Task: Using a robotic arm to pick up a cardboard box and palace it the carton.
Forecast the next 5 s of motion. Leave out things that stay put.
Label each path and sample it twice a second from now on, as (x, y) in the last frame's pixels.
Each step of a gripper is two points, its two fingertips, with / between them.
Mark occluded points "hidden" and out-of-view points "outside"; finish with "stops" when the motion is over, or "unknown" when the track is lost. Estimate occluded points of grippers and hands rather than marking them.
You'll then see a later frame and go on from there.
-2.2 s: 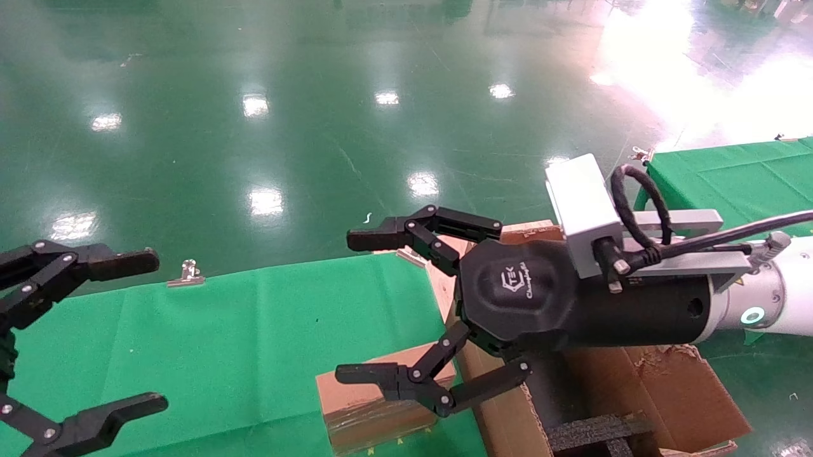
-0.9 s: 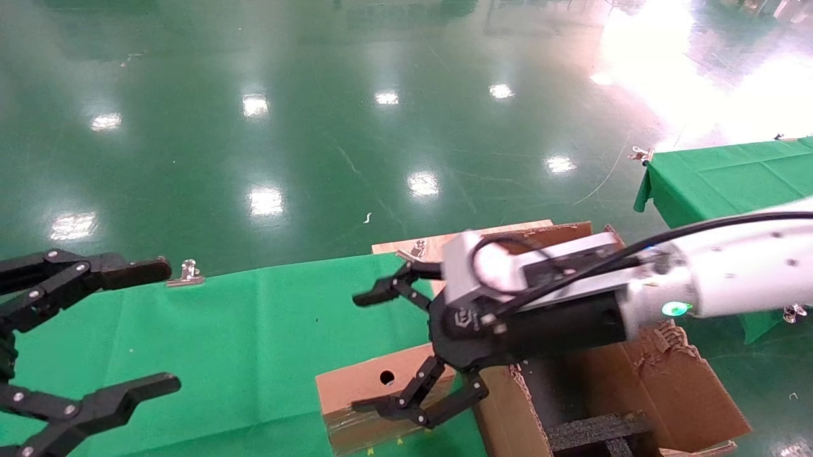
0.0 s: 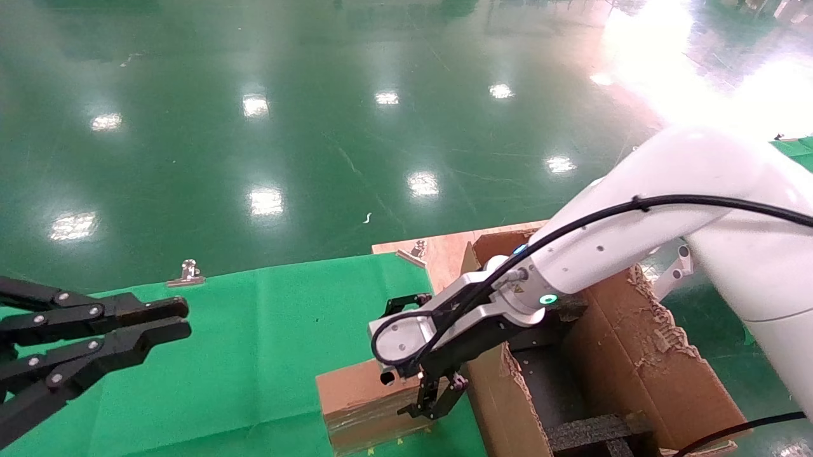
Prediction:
small cardboard box: (385, 397) (385, 397) (385, 397) (385, 390) (391, 358) (407, 293) (423, 229) (481, 211) (567, 225) (624, 242) (638, 262)
robot's left gripper: (89, 361)/(88, 333) (90, 351)/(89, 341) (88, 365)/(86, 329) (74, 399)/(72, 306) (56, 424)/(55, 293) (52, 430)/(52, 291) stops
robot's right gripper: (398, 408)/(378, 347) (405, 412)/(382, 354) (401, 409)/(381, 358) (393, 400)/(382, 369) (386, 363)/(381, 348) (395, 257)/(391, 244) (415, 214)/(412, 200) (528, 194)/(527, 181) (634, 225)/(634, 213) (644, 236)/(646, 225) (659, 256)/(665, 250)

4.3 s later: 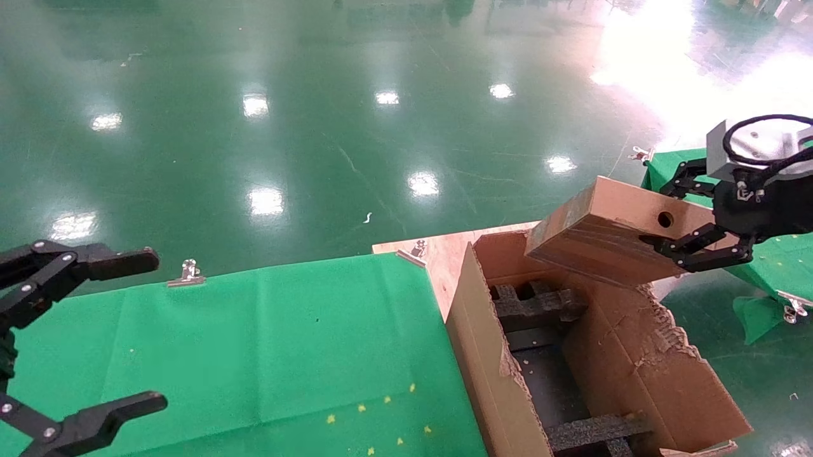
small cardboard box: (619, 234) (633, 254) (647, 274) (658, 296) (658, 320) (644, 335) (630, 343) (618, 349) (611, 356) (608, 363) (605, 362)
robot's right gripper: (645, 234)/(646, 222) (650, 248)/(654, 239) (664, 260)/(672, 256) (660, 277)/(668, 275) (661, 302)/(669, 300) (650, 319)/(658, 318) (632, 324)/(639, 323) (617, 335)/(624, 333) (607, 349)/(613, 346) (603, 358)/(609, 355) (600, 355)/(610, 351)

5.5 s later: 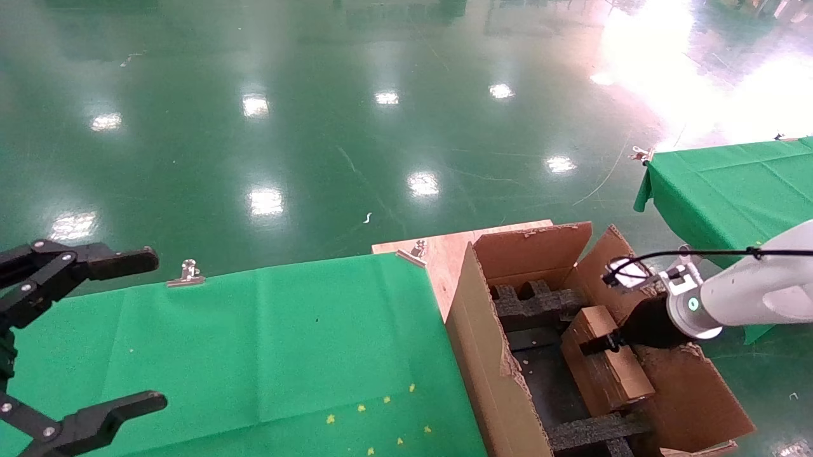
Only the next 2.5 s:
small cardboard box: (606, 363) (591, 372) stops
robot's right gripper: (591, 340)/(613, 331) (571, 267)/(604, 253) (537, 193)/(572, 174) (508, 205)/(540, 185) (432, 238)/(459, 210) (376, 268)/(398, 225)

